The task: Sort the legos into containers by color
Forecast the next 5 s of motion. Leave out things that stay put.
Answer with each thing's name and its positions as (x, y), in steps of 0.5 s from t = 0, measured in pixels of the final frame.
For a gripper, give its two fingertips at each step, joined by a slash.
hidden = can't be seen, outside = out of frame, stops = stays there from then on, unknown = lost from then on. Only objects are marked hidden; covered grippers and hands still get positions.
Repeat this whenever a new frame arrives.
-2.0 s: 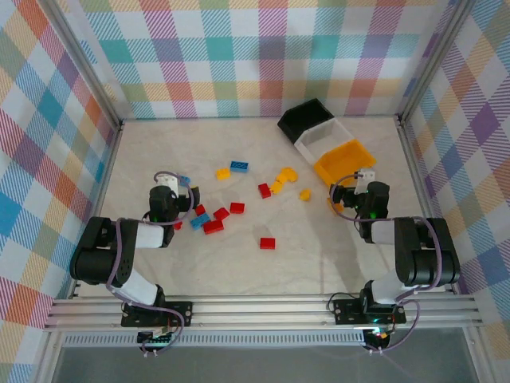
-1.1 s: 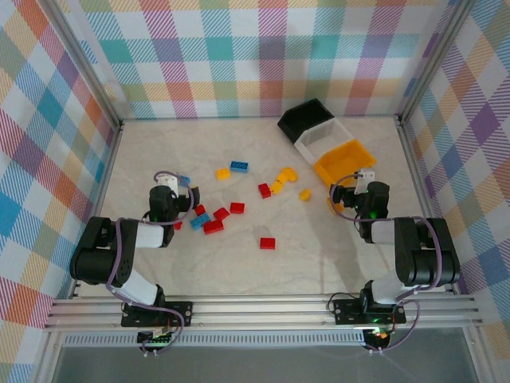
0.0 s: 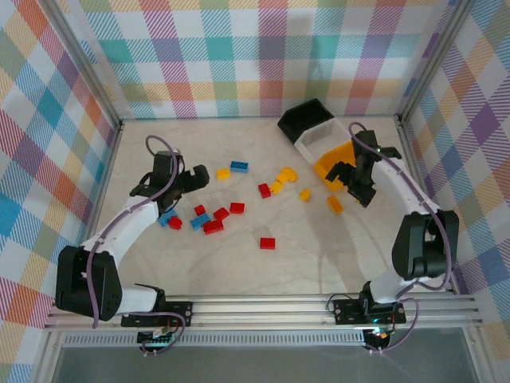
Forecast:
black bin: (304, 120) (304, 120) (304, 120) (298, 122) (266, 131) (234, 151) (226, 157) stops
white bin: (324, 141) (324, 141) (323, 141) (317, 142) (292, 147) (265, 160) (260, 163) stops
yellow bin: (344, 165) (344, 165) (344, 165) (338, 165) (318, 166) (297, 170) stops
small yellow brick: (304, 195) (304, 195) (304, 195) (304, 195) (303, 196) (299, 204) stops
rounded yellow brick: (289, 174) (289, 174) (289, 174) (289, 174) (284, 178) (268, 194) (267, 198) stops
small yellow brick: (281, 179) (281, 179) (281, 179) (281, 179) (277, 183) (261, 199) (260, 205) stops
small yellow brick: (276, 188) (276, 188) (276, 188) (276, 188) (275, 191) (271, 204) stops
square yellow brick: (223, 173) (223, 173) (223, 173) (223, 173) (221, 175) (213, 181) (208, 185) stops
long blue brick: (239, 167) (239, 167) (239, 167) (239, 167) (237, 169) (230, 181) (226, 188) stops
red brick: (264, 191) (264, 191) (264, 191) (264, 191) (261, 192) (248, 200) stops
robot's left gripper: (176, 182)/(202, 173) (174, 195)/(201, 186) (172, 199)/(199, 190) (171, 200)/(199, 191) (171, 201)/(198, 192) (170, 201)/(198, 193) (171, 203)/(199, 194) (172, 203)/(199, 194) (182, 197)/(209, 190) stops
robot's right gripper: (333, 182)/(356, 199) (346, 171)/(362, 189) (347, 175)/(354, 182) (344, 176)/(348, 179) (326, 174)/(331, 177) (309, 179)/(314, 180) (307, 167)/(312, 168) (308, 161)/(328, 164) (326, 200)/(349, 198) (326, 209)/(345, 204) (333, 207)/(341, 205)

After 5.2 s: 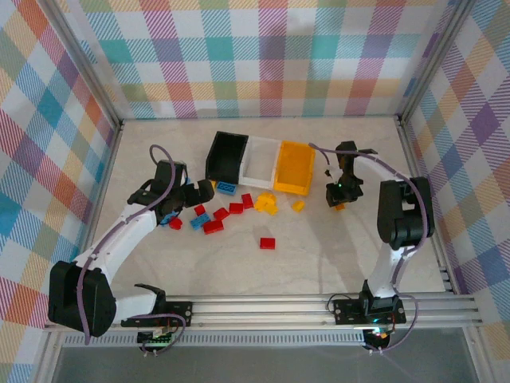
long yellow brick: (337, 203) (313, 184) (292, 169) stops
small yellow brick: (298, 206) (298, 206) (298, 206) (298, 206) (298, 206) (298, 206) (298, 206) (300, 209) (302, 205) (295, 180) (292, 170)
robot's left gripper: (182, 198)/(208, 190) (196, 204)/(222, 199) (207, 216)/(235, 217) (208, 218)/(235, 220) (211, 216)/(238, 218) (209, 215)/(235, 216) (204, 215)/(231, 216) (203, 215)/(229, 216) stops
robot's right gripper: (333, 204)/(341, 203) (308, 168)/(315, 169) (285, 171)/(292, 173) (281, 169)/(294, 172) (287, 209)/(310, 207) (287, 208)/(308, 212) (292, 203)/(309, 208) (297, 204)/(305, 206) (302, 202)/(308, 204) (287, 161)/(294, 163) (286, 165)/(302, 168)

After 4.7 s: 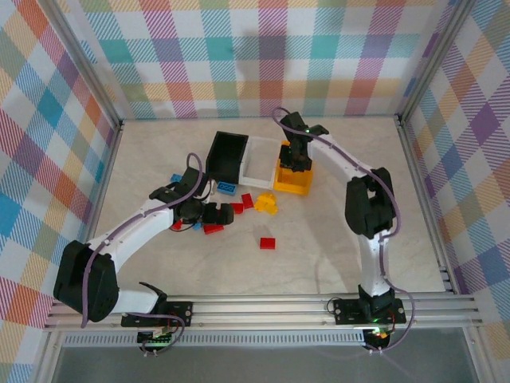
red brick: (268, 243) (268, 243) (268, 243) (268, 243) (268, 243) (264, 243) hidden hidden hidden (230, 160) (231, 163)
robot's left gripper: (201, 217)/(228, 217) (206, 220)/(232, 222) (236, 232)/(263, 238) (251, 245)/(278, 253) (257, 243)/(279, 249) (257, 243)/(272, 247) (252, 238)/(266, 243) (230, 194)/(245, 196) (221, 157)/(234, 156) stops
robot's right gripper: (287, 165)/(294, 166) (286, 162)/(303, 165) (301, 201)/(321, 205) (306, 209)/(326, 215) (307, 209)/(327, 214) (304, 209)/(324, 214) (302, 208)/(321, 214) (299, 208)/(318, 213) (296, 208)/(314, 213) (284, 207)/(303, 208) (267, 212)/(284, 209)

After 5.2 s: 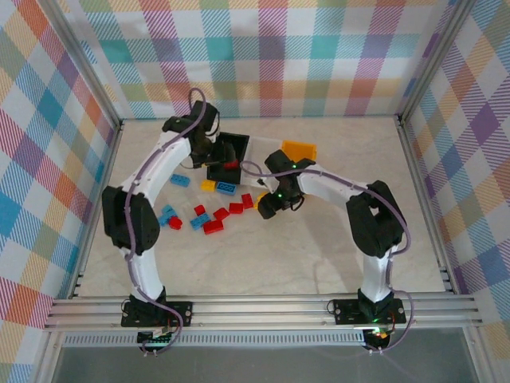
robot's left gripper: (209, 164)/(229, 161) (203, 180)/(223, 176) (200, 184)/(221, 180) (199, 188)/(219, 185) (201, 190)/(222, 186) (204, 199)/(225, 196) (205, 209)/(225, 209) (207, 218)/(226, 221) (215, 218)/(233, 223) (210, 222)/(228, 227) (214, 236)/(229, 241)
robot's right gripper: (266, 214)/(281, 205) (267, 214)/(279, 203) (270, 211)/(278, 203) (275, 222)/(281, 216) (284, 183)/(292, 181) (294, 166)/(303, 167) (290, 166)/(304, 167) (284, 184)/(299, 184) (286, 192)/(302, 193) (286, 193)/(301, 194) (283, 196)/(299, 196)

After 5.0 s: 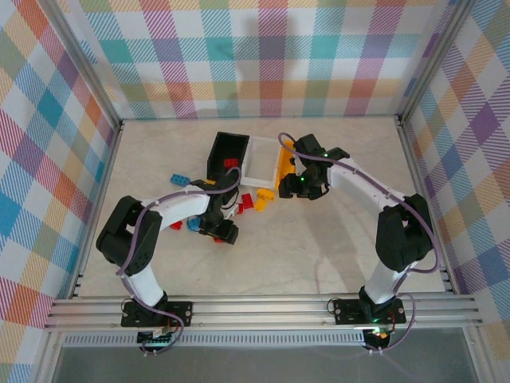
long red brick: (219, 234) (219, 233) (219, 226) (225, 182) (227, 169) stops
robot's left gripper: (214, 236)/(229, 241) (210, 233)/(224, 237) (215, 233)/(223, 235) (218, 189)/(226, 189) (228, 162)/(236, 162) (221, 163)/(234, 163) (203, 177)/(224, 176) (174, 205)/(202, 201) (167, 205)/(196, 201) stops
robot's right gripper: (283, 196)/(299, 196) (284, 198)/(300, 198) (285, 199)/(300, 200) (286, 195)/(302, 195) (282, 194)/(298, 192) (276, 208)/(293, 204) (246, 235)/(254, 220) (234, 226)/(233, 207) (236, 213)/(236, 195) (236, 218)/(237, 203) (236, 214)/(237, 207)

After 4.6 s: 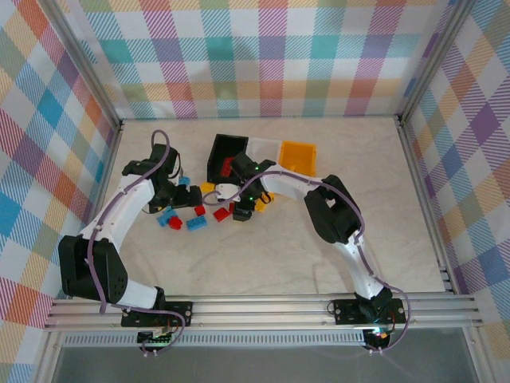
red brick: (236, 207) (236, 205) (229, 174) (221, 140) hidden hidden (232, 152) stops
robot's left gripper: (166, 207)/(195, 203) (166, 208)/(195, 205) (165, 208)/(194, 204) (167, 220)/(196, 214) (168, 216)/(196, 209) (159, 183)/(186, 176) (167, 176)/(192, 175) (168, 178)/(191, 177) (171, 181)/(188, 180) (174, 190)/(187, 188) (178, 193)/(186, 192)
robot's right gripper: (236, 217)/(236, 203) (237, 214)/(237, 208) (225, 183)/(227, 176) (222, 149)/(226, 143) (221, 154)/(231, 143) (231, 164)/(244, 151) (246, 185)/(260, 173) (248, 185)/(262, 173) (250, 189)/(263, 178) (252, 196)/(265, 185) (255, 198)/(269, 187)

